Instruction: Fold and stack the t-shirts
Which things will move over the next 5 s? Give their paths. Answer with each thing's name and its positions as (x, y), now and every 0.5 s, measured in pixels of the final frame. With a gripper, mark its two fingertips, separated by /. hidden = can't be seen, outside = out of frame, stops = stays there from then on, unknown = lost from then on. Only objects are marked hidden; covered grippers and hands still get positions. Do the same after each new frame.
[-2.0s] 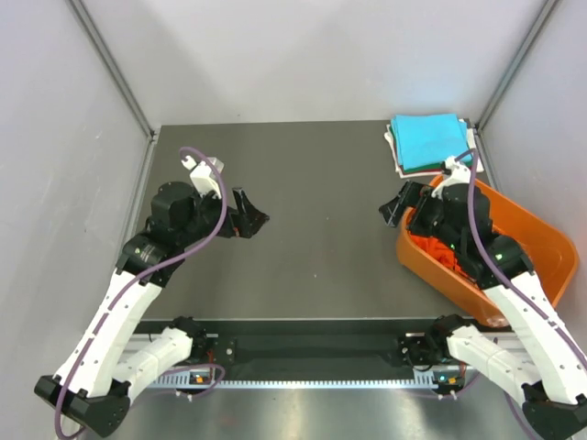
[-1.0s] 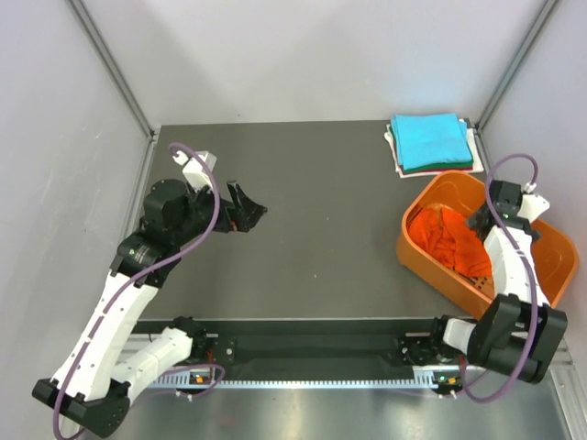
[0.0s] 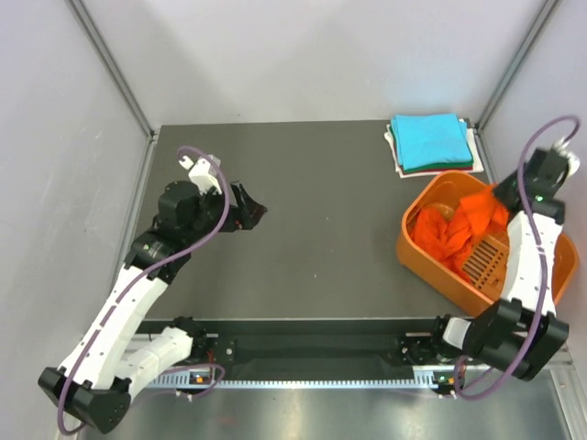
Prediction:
orange t-shirt: (458, 230) (433, 97) (298, 216) (298, 222) (298, 223) (298, 223) (297, 221) (287, 202) (287, 211) (288, 211) (297, 205)
robot's left gripper: (241, 209)/(265, 208) (222, 202)/(247, 191) (191, 213)/(217, 199) (251, 240)/(271, 231) (266, 251)/(284, 242) (252, 206)/(273, 196) (254, 215)/(265, 210) (212, 174)/(212, 174) (206, 223)/(220, 218) (255, 209)/(269, 208) (263, 213)/(277, 212)
robot's right gripper: (502, 192)/(502, 192) (428, 63)/(428, 63) (295, 172)/(304, 171) (340, 194)/(352, 192) (340, 222)/(347, 221) (344, 235)/(349, 234) (341, 240)/(345, 239) (355, 166)/(355, 166) (378, 214)/(378, 214) (368, 194)/(368, 194) (351, 157)/(351, 157)

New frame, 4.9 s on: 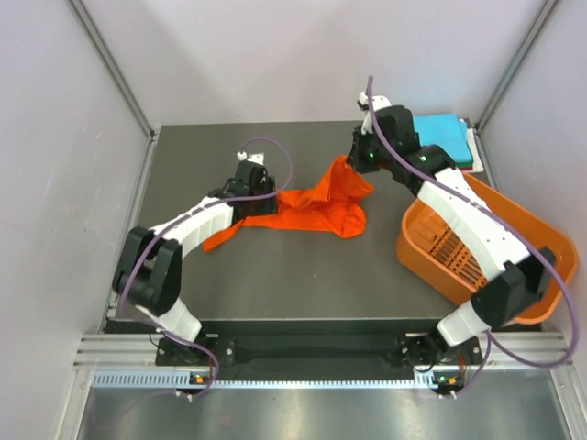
orange t-shirt: (298, 204) (295, 206) (293, 206) (323, 200) (324, 218) (313, 235) stops
robot's left gripper: (263, 209)/(277, 207) (268, 204)/(282, 202) (270, 197)/(270, 197) (230, 164)/(230, 164) (219, 189)/(219, 189) (223, 196)/(233, 194) (254, 218)/(264, 219) (258, 217)/(268, 219) (255, 218)/(264, 220) (255, 219)/(261, 221) (256, 216)/(256, 216)
robot's right gripper: (349, 160)/(349, 160) (356, 159)/(356, 159) (356, 162)/(356, 162) (414, 137)/(414, 137) (401, 136)/(401, 136) (355, 166)/(355, 166) (356, 165)/(356, 165) stops

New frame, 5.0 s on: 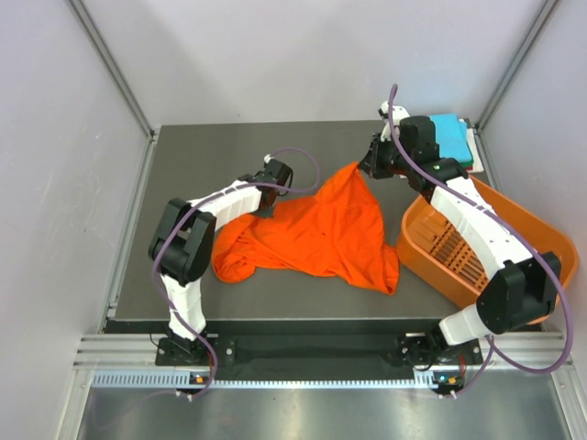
orange t-shirt: (313, 235) (312, 211) (287, 166) (308, 226) (306, 230) (298, 178) (287, 172) (275, 193) (266, 179) (253, 180) (263, 227)
robot's left gripper: (256, 214)/(256, 214) (235, 148)/(235, 148) (140, 134)/(140, 134) (158, 135)/(158, 135) (216, 136)/(216, 136) (184, 78)/(184, 78) (191, 210)/(191, 210) (160, 229)/(160, 229) (150, 156)/(150, 156) (61, 94)/(61, 94) (140, 82)/(140, 82)
robot's right gripper: (360, 165)/(360, 165) (367, 128)/(367, 128) (434, 114)/(434, 114) (457, 99)/(457, 99) (352, 89)/(352, 89) (410, 32)/(410, 32) (360, 187)/(360, 187) (365, 255)/(365, 255) (371, 169)/(371, 169) (446, 152)/(446, 152) (397, 124)/(397, 124)

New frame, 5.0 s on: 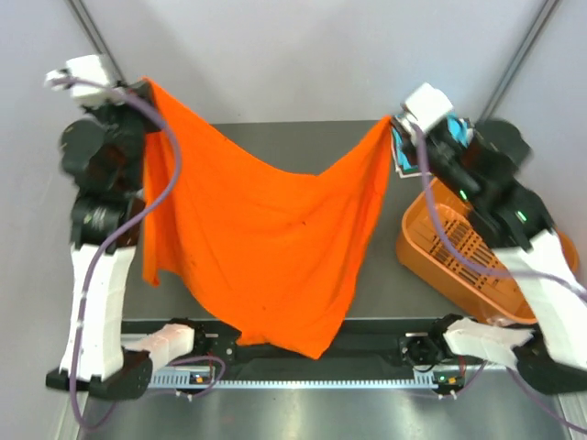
orange t-shirt: (264, 231) (310, 109) (294, 108) (279, 185) (275, 199) (266, 205) stops
robot's left gripper: (146, 81)/(146, 81) (177, 38)/(177, 38) (162, 98)/(162, 98) (172, 207)/(172, 207) (144, 227)/(144, 227) (138, 232)/(138, 232) (139, 235)/(139, 235) (137, 234)/(137, 234) (140, 231)/(140, 231) stops
robot's right gripper: (393, 117)/(393, 117) (435, 15)/(435, 15) (420, 84)/(420, 84) (332, 229)/(332, 229) (338, 267)/(338, 267) (337, 275)/(338, 274) (318, 273)/(323, 257) (338, 186)/(350, 184) (343, 177)/(354, 177) (344, 180)/(345, 180) (334, 163)/(339, 163)

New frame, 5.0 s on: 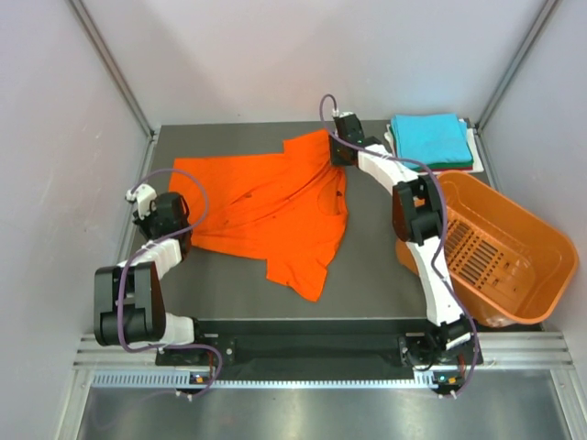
orange t-shirt: (266, 209) (266, 209) (266, 209) (266, 209) (266, 209) (269, 208) (270, 209) (272, 210) (272, 203) (268, 189) (249, 185)
robot's left gripper: (141, 230)/(141, 230) (142, 226)/(142, 226) (145, 220)/(145, 220) (146, 219)/(146, 219) (147, 219)/(147, 219) (145, 216)/(145, 216) (147, 220)/(147, 220) (145, 226)/(145, 226) (147, 218)/(147, 218) (135, 152)/(135, 152) (67, 68)/(67, 68)
robot's right gripper: (333, 162)/(340, 162) (332, 190)/(338, 190) (316, 289)/(323, 292) (315, 294)/(321, 298) (313, 297)/(319, 300) (338, 290)/(338, 290) (347, 284)/(347, 284) (363, 289)/(363, 289) (368, 260)/(368, 260) (419, 177)/(419, 177) (436, 135)/(436, 135)

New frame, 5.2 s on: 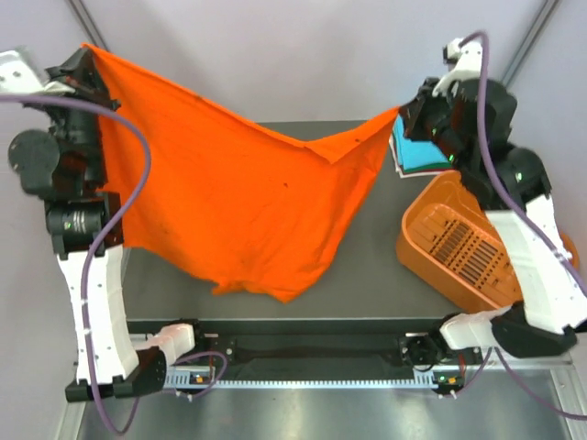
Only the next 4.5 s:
orange t-shirt: (234, 188) (261, 150) (260, 154) (258, 158) (275, 189) (294, 184) (302, 146) (298, 152) (291, 168) (283, 191)
robot's left gripper: (85, 47)/(85, 47) (103, 53)/(103, 53) (77, 49)/(77, 49) (99, 53)/(99, 53) (80, 81)/(80, 81) (139, 80)/(139, 80) (173, 55)/(173, 55) (164, 101)/(164, 101) (175, 193)/(175, 193) (170, 220)/(170, 220)
robot's right gripper: (404, 107)/(404, 107) (410, 85)/(410, 85) (401, 77)/(401, 77) (403, 103)/(403, 103) (472, 131)/(472, 131) (449, 72)/(449, 72) (426, 20)/(426, 20) (435, 65)/(435, 65) (402, 203)/(402, 203) (392, 219)/(392, 219)

